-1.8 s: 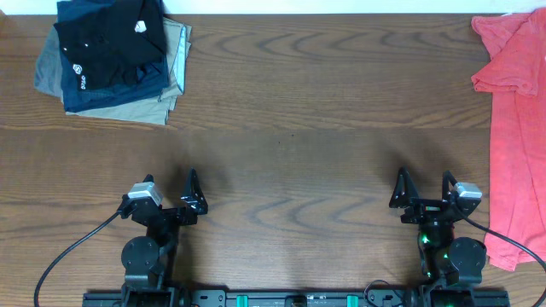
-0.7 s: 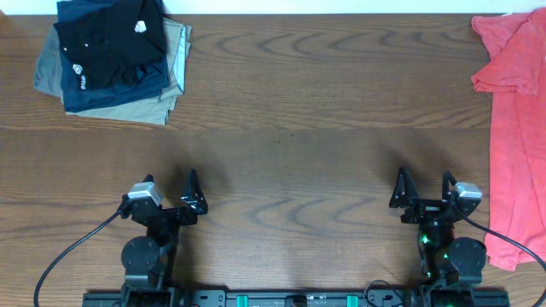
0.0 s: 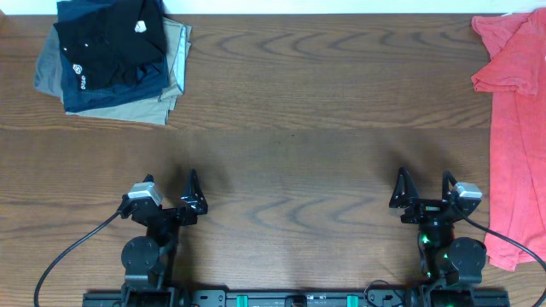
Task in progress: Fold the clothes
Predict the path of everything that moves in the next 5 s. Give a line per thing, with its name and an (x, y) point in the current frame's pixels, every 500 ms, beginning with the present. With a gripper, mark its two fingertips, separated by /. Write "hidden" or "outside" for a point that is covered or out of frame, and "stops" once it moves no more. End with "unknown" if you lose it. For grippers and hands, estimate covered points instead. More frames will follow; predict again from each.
robot's right gripper: (403, 168)/(443, 172) (392, 170)/(419, 172) (381, 187)/(396, 168) (396, 112)/(436, 108) (445, 42)/(488, 57) (473, 49)/(510, 63) (477, 70)/(507, 82) (473, 77)/(499, 87) (477, 80)/(494, 86) (480, 83)/(489, 87) (483, 87)/(483, 87)

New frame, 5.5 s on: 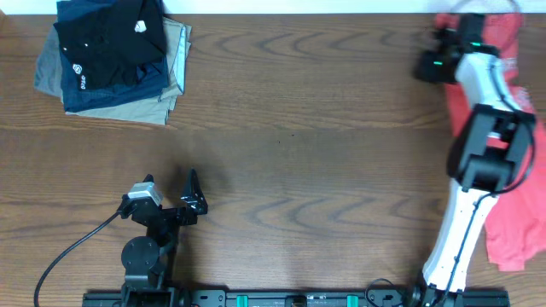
red t-shirt: (500, 138) (407, 127) (345, 134) (331, 143) (319, 152) (314, 157) stops
robot's left gripper: (151, 174)/(191, 169) (151, 174)/(191, 169) (151, 174)/(191, 169) (151, 174)/(191, 169) (151, 174)/(191, 169) (151, 174)/(191, 169) (151, 174)/(191, 169) (151, 174)/(191, 169) (170, 172)/(205, 173) (205, 177)/(231, 190) (197, 160)/(236, 168)
robot's right gripper: (407, 71)/(407, 71) (278, 117)/(278, 117) (246, 160)/(246, 160) (229, 185)/(229, 185) (243, 184)/(246, 182) (281, 152)/(318, 143) (371, 113)/(411, 121) (387, 118)/(426, 128) (389, 114)/(428, 129) stops

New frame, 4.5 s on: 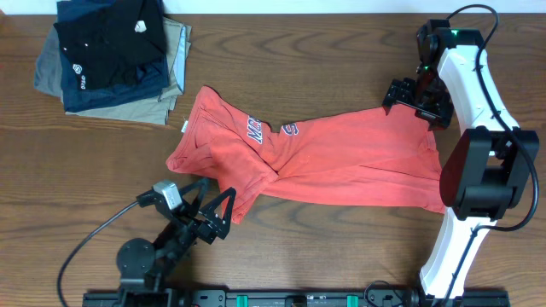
robot's left gripper: (205, 177)/(231, 190) (197, 160)/(236, 168) (235, 148)/(275, 158) (246, 162)/(284, 161) (242, 171)/(281, 167) (237, 177)/(275, 172) (252, 171)/(290, 165) (245, 179)/(282, 172) (242, 178)/(279, 171) (241, 177)/(278, 170) (248, 177)/(273, 173)

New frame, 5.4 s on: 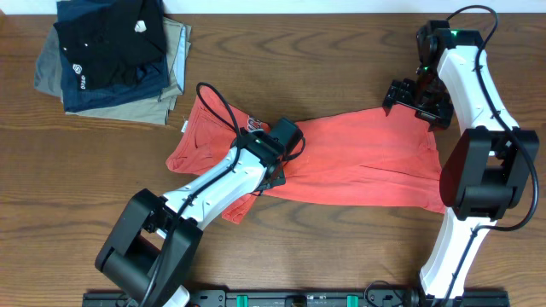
red t-shirt: (314, 159) (314, 159) (314, 159) (313, 164) (307, 173) (297, 180) (282, 189) (281, 189) (274, 191) (266, 194) (266, 194)
robot's left gripper: (258, 177)/(259, 177) (251, 174)/(252, 174) (225, 176)/(226, 176) (164, 190)/(165, 189) (139, 192)/(140, 192) (112, 196)/(113, 196) (106, 198)/(107, 198) (103, 200)/(104, 200) (93, 204)/(94, 203) (85, 204)/(87, 204) (86, 205)/(87, 204)
robot's right gripper: (389, 115)/(427, 130) (389, 115)/(427, 130) (385, 117)/(422, 133) (389, 129)/(428, 147) (363, 149)/(404, 165) (342, 160)/(374, 181) (334, 153)/(357, 178) (333, 149)/(355, 175) (330, 148)/(353, 172) (318, 154)/(344, 174) (322, 149)/(343, 166)

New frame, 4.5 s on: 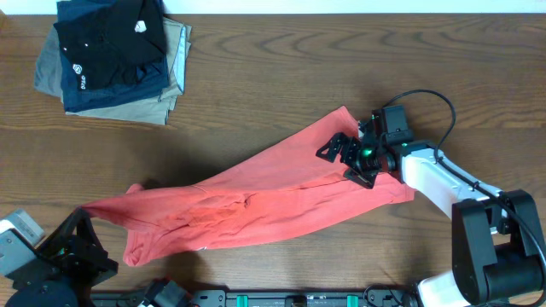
red t-shirt: (266, 194) (266, 194) (266, 194) (266, 194) (266, 194) (267, 194) (271, 199) (280, 197) (290, 193) (306, 177) (327, 153)
robot's left gripper: (85, 204)/(87, 204) (86, 205)/(87, 204) (86, 207)/(87, 207) (86, 207)/(87, 207) (86, 208)/(87, 208) (86, 208)/(87, 208) (114, 185)/(115, 185) (108, 150)/(109, 150) (16, 163)/(17, 163) (99, 50)/(101, 49) outside
robot's right gripper: (318, 154)/(344, 174) (322, 149)/(343, 166) (329, 150)/(347, 164) (343, 143)/(361, 157) (357, 141)/(369, 150) (365, 148)/(365, 148) (413, 127)/(413, 127) (526, 121)/(526, 121) outside outside (541, 37)/(541, 37)

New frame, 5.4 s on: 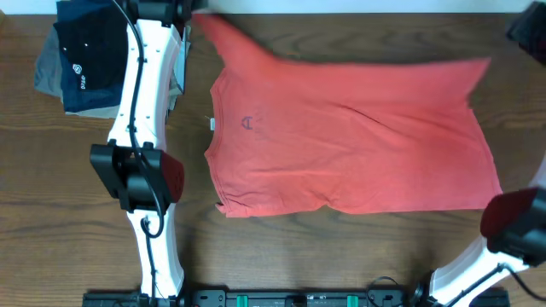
robot's left gripper: outside (174, 28)/(219, 23) (147, 74)/(200, 67) (132, 159)/(187, 152) (177, 203)/(220, 196) (185, 213)/(218, 206) (191, 209)/(219, 203) (196, 213)/(222, 204) (206, 208)/(218, 203) (213, 214)/(233, 205) (224, 209)/(225, 208)
robot's right gripper: (505, 23)/(533, 44) (469, 45)/(508, 71) (473, 79)/(518, 109) (478, 126)/(528, 157) (456, 153)/(501, 182) (451, 156)/(495, 184) stops

